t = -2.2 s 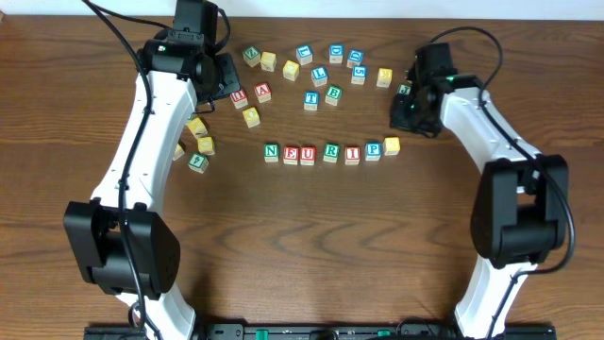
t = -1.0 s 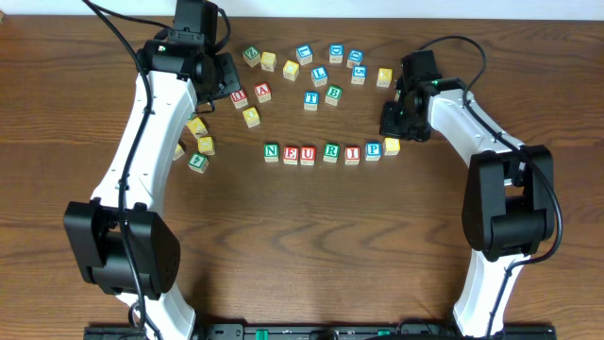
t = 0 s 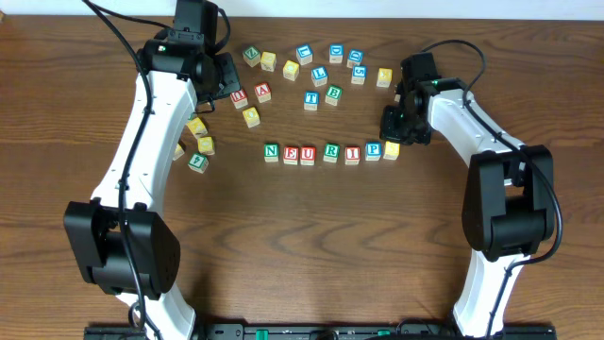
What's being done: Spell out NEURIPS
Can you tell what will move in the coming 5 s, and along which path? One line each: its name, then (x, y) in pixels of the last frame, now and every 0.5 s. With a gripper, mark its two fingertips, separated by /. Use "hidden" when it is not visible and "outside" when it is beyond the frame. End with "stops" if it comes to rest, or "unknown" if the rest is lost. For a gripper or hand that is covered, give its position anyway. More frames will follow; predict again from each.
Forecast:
green R block: (331, 152) (331, 152) (331, 152) (331, 152) (331, 152) (331, 152) (331, 152) (331, 152) (327, 152) (323, 153) (319, 153)
red I block: (352, 155) (352, 155) (352, 155) (352, 155) (352, 155) (352, 155) (351, 155) (347, 155) (342, 155) (337, 156) (332, 156)
blue P block: (373, 151) (373, 151) (373, 151) (373, 151) (373, 151) (373, 151) (370, 151) (362, 151) (356, 151) (351, 150) (346, 150)
yellow S block: (392, 150) (391, 151) (391, 151) (390, 151) (389, 152) (388, 152) (384, 152) (375, 153) (369, 152) (364, 152) (360, 151)
robot's right gripper: (390, 137)/(390, 137) (386, 138)/(386, 138) (391, 131)/(391, 131) (408, 137)/(408, 137) (404, 142)/(404, 142) (398, 145)/(398, 145) (388, 149)/(388, 149) (384, 148)/(384, 148) (370, 146)/(370, 146) (371, 149)/(371, 149) (372, 142)/(373, 143)

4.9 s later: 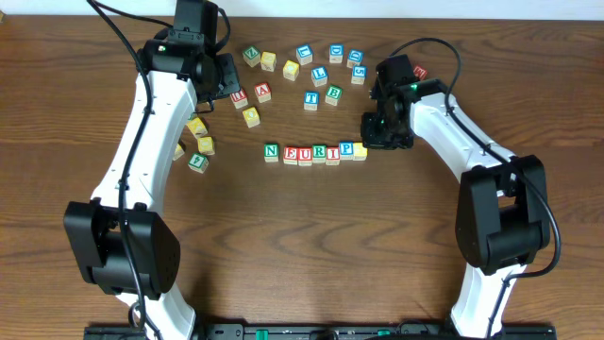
robot's left gripper: (222, 84)/(224, 84) (221, 91)/(223, 91) (221, 91)/(223, 91) (223, 98)/(225, 97) (223, 98)/(225, 97) (223, 98)/(225, 98) (238, 91)/(239, 91) (265, 116)/(266, 116) (266, 129)/(267, 129) stops
robot's right gripper: (370, 143)/(372, 143) (374, 145)/(374, 145) (366, 147)/(366, 147) (364, 146)/(364, 146) (361, 147)/(361, 147) (358, 147)/(361, 148) (364, 128)/(374, 129) (364, 128)/(376, 129) (363, 128)/(381, 129) stops

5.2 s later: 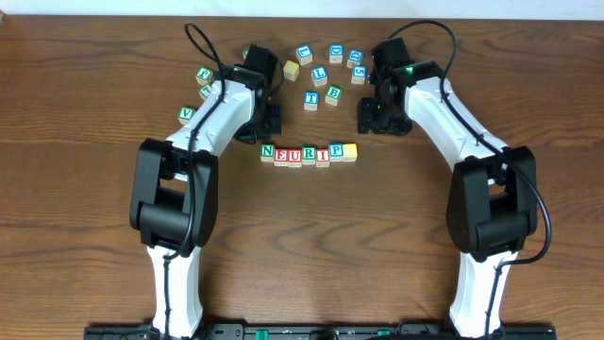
robot's left gripper: (267, 137)/(268, 137) (269, 138)/(270, 138) (268, 143)/(270, 143) (269, 143)/(270, 143) (271, 141)/(272, 141) (279, 144)/(281, 144) (279, 143)/(281, 143) (273, 140)/(274, 140) stops

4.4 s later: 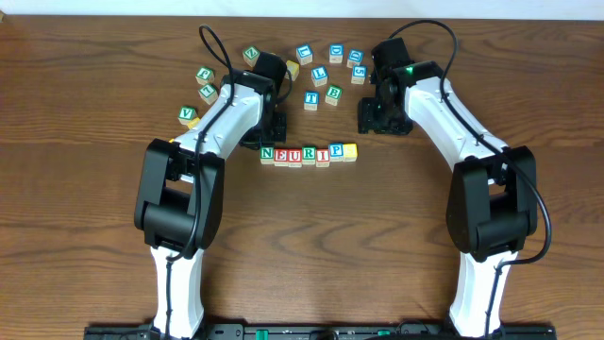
robot's left gripper: (270, 144)/(272, 144) (273, 142)/(274, 142) (273, 144)/(275, 144) (273, 145)/(274, 145) (275, 145)/(276, 145) (275, 145)/(277, 145) (275, 146)/(277, 146) (275, 146)/(277, 146) (277, 145)/(278, 145) (267, 119)/(269, 119) (215, 85)/(216, 85)
robot's right gripper: (361, 127)/(385, 129) (361, 127)/(385, 129) (361, 127)/(386, 129) (361, 127)/(386, 129) (361, 127)/(386, 129) (361, 127)/(386, 129) (361, 127)/(386, 129) (361, 127)/(386, 129) (361, 127)/(386, 129) (360, 125)/(385, 126) (354, 105)/(377, 105)

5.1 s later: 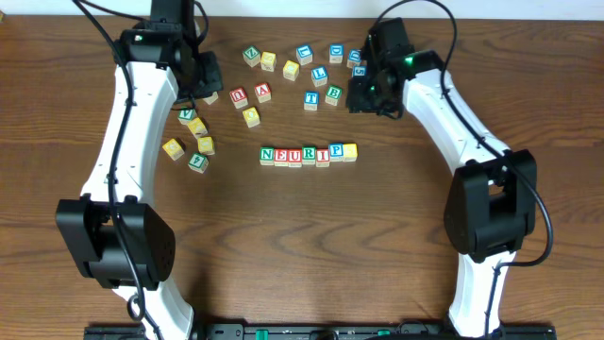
robot's right gripper: (346, 102)/(365, 103) (312, 112)/(313, 112) (298, 132)/(298, 132) (304, 138)/(304, 138) (307, 142)/(307, 142) (305, 146)/(305, 146) (310, 137)/(310, 137) (330, 132)/(330, 132) (332, 137)/(332, 137) (334, 141)/(334, 141) (335, 142)/(335, 142)

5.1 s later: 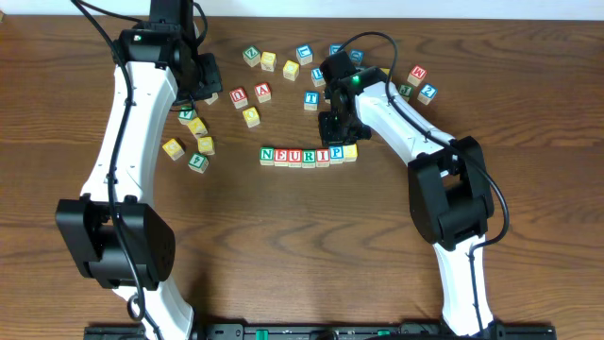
robot's left gripper: (206, 88)/(208, 88) (206, 88)/(208, 88) (206, 88)/(208, 88) (206, 88)/(208, 88) (206, 88)/(208, 88) (206, 88)/(208, 88) (206, 88)/(208, 88) (192, 83)/(196, 82) (144, 72)/(188, 66) (140, 72)/(192, 66) (139, 72)/(192, 66)
robot's right gripper: (335, 142)/(335, 142) (336, 144)/(336, 144) (336, 144)/(336, 144) (345, 136)/(346, 136) (348, 140)/(348, 140) (346, 143)/(346, 143) (346, 136)/(346, 136) (364, 112)/(364, 112) (398, 92)/(402, 92) (416, 67)/(464, 68) (428, 77)/(486, 78)

